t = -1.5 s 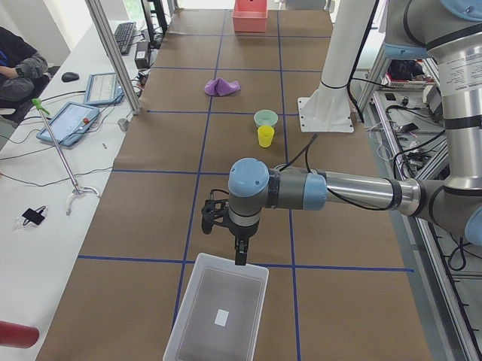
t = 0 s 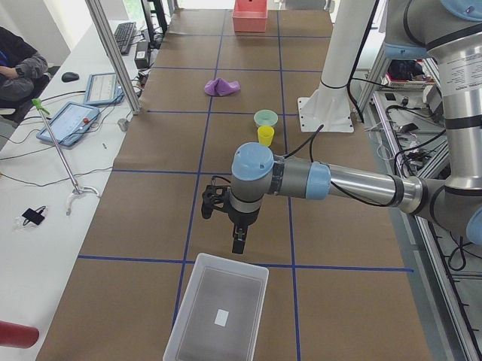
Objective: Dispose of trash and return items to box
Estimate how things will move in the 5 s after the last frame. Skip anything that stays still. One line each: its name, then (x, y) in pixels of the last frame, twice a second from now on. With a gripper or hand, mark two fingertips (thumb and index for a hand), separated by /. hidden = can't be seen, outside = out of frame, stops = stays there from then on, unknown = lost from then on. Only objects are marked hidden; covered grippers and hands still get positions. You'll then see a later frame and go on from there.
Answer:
yellow cup: (266, 136) hidden hidden hidden hidden hidden (266, 136) (262, 138) (256, 140) (251, 143) (246, 174)
robot's left gripper: (236, 251)/(240, 224) (217, 236)/(226, 211) (205, 216)/(219, 194) (219, 184)/(231, 163) (244, 163)/(248, 145) (262, 144)/(265, 129) (266, 141)/(268, 131) (266, 138)/(266, 137) (261, 134)/(261, 134) (243, 147)/(243, 146) (209, 198)/(209, 198)
robot's right gripper: (250, 1)/outside (247, 1)/outside (238, 7)/(235, 1) (232, 26)/(231, 19) (234, 32)/(234, 25) (234, 34)/(234, 27) stops

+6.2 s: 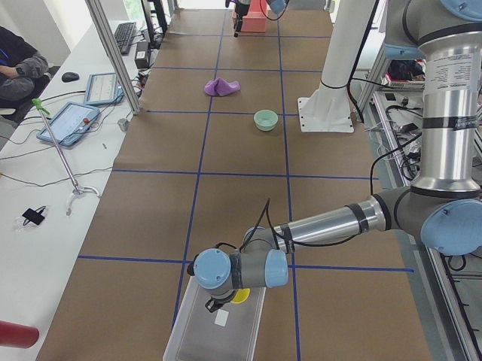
pale green bowl: (266, 120) (266, 120) (266, 120) (266, 120) (266, 120) (266, 120) (266, 120) (266, 120) (266, 120) (265, 113) (256, 128)
human hand on the left: (15, 70)/(18, 76) (16, 69)/(20, 75) (18, 68)/(22, 73) (22, 74)/(26, 79) (31, 94)/(31, 103) (28, 90)/(30, 98) (25, 87)/(29, 93) stops
robot's left gripper: (228, 299)/(228, 299) (233, 299)/(236, 296) (214, 296)/(227, 282) (188, 257)/(200, 239) (202, 192)/(207, 175) (234, 145)/(235, 129) (258, 129)/(258, 114) (263, 132)/(264, 120) (265, 134)/(266, 126) (266, 125)/(266, 125) (257, 123)/(257, 123)

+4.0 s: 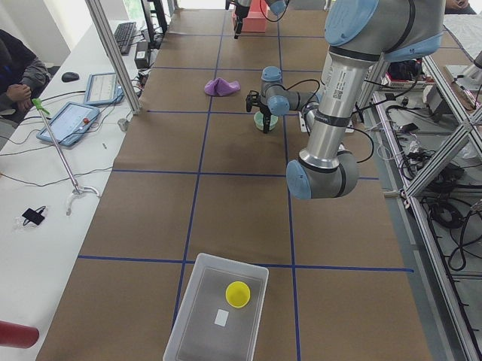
pale green bowl: (266, 120) (265, 113) (256, 128) (242, 157) (229, 183) hidden hidden hidden hidden (218, 343) (218, 343)
robot's left gripper: (265, 134)/(266, 126) (266, 125)/(266, 125) (257, 123)/(257, 123) (233, 154)/(233, 153) (206, 223)/(207, 223) (176, 293)/(177, 292) (196, 342)/(196, 341) (203, 358)/(210, 349) (157, 346)/(181, 319) (140, 292)/(164, 263) (155, 266)/(178, 238)
robot's right gripper: (234, 40)/(234, 32) (234, 40)/(234, 32) (233, 41)/(233, 33) (233, 41)/(233, 33) (233, 41)/(233, 33) (233, 41)/(232, 33) (232, 42)/(231, 34) (230, 44)/(230, 36) (225, 47)/(225, 39) (214, 61)/(216, 52) (214, 74)/(216, 65)

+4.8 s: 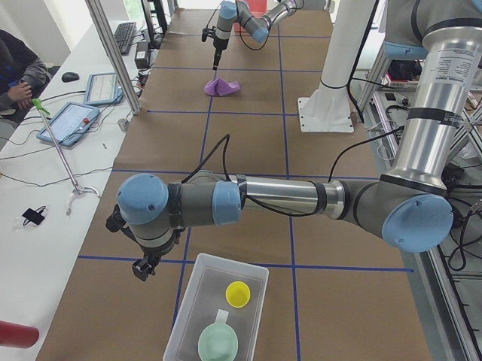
purple cloth: (221, 87) (221, 87) (221, 87) (221, 87) (220, 88) (218, 84) (215, 69) (218, 46) (223, 29) (235, 16) (249, 3)
human hand on the left: (26, 84)/(31, 89) (26, 84)/(31, 89) (26, 84)/(31, 89) (26, 84)/(31, 90) (26, 85)/(31, 90) (27, 86)/(32, 91) (31, 88)/(37, 92) (37, 86)/(43, 90) stops
human hand on the right: (31, 102)/(27, 109) (31, 102)/(27, 109) (31, 102)/(27, 109) (31, 102)/(27, 109) (31, 102)/(27, 109) (27, 95)/(26, 103) (21, 77)/(27, 87) (40, 75)/(44, 81) (42, 77)/(46, 83) stops
robot's left gripper: (152, 273)/(174, 245) (156, 256)/(179, 230) (156, 254)/(180, 228) (162, 259)/(185, 234) (165, 262)/(188, 236) (170, 266)/(193, 241) (176, 271)/(197, 244) (207, 295)/(221, 265) (235, 295)/(242, 265) (237, 277)/(242, 248) (235, 267)/(240, 239)
robot's right gripper: (213, 71)/(215, 61) (217, 80)/(219, 72) (214, 82)/(218, 75) (216, 85)/(220, 78) (219, 88)/(222, 83) (215, 80)/(215, 80) (211, 61)/(212, 61) (214, 37)/(214, 37) (222, 18)/(222, 18) outside outside

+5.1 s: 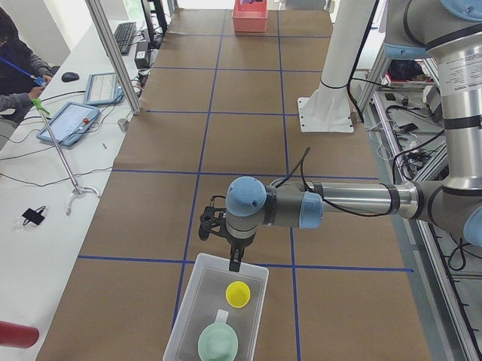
purple cloth: (252, 1) (252, 3) (252, 4) (252, 7) (252, 9) (252, 12) stops
robot's right gripper: outside outside outside outside outside outside (234, 4)/outside (245, 9)/(244, 2) (249, 8)/(247, 1) (249, 10)/(248, 2) (246, 7)/outside

